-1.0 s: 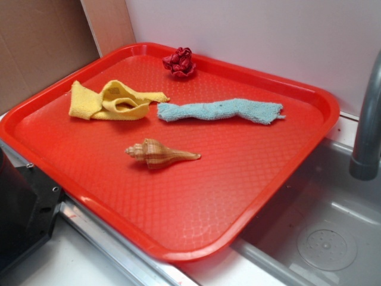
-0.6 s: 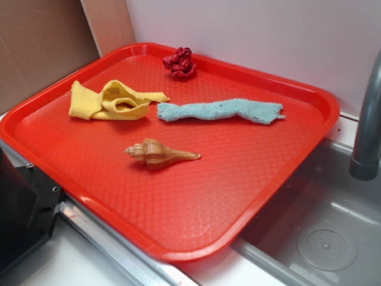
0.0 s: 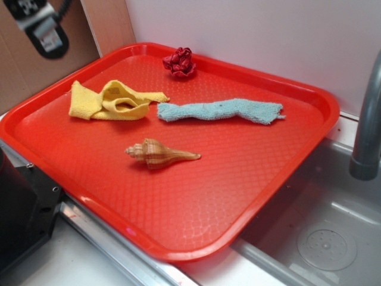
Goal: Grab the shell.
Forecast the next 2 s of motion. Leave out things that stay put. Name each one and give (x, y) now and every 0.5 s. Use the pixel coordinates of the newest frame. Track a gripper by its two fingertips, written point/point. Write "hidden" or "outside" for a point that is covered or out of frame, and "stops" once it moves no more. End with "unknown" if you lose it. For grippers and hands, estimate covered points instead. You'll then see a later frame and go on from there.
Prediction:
tan spiral seashell: (158, 154) (158, 154) (158, 154) (157, 147) (146, 109)
robot's right gripper: (48, 28)/(63, 46) (121, 98)/(132, 126) (147, 142)/(153, 174) (157, 148)/(164, 172) (130, 121)/(148, 141)

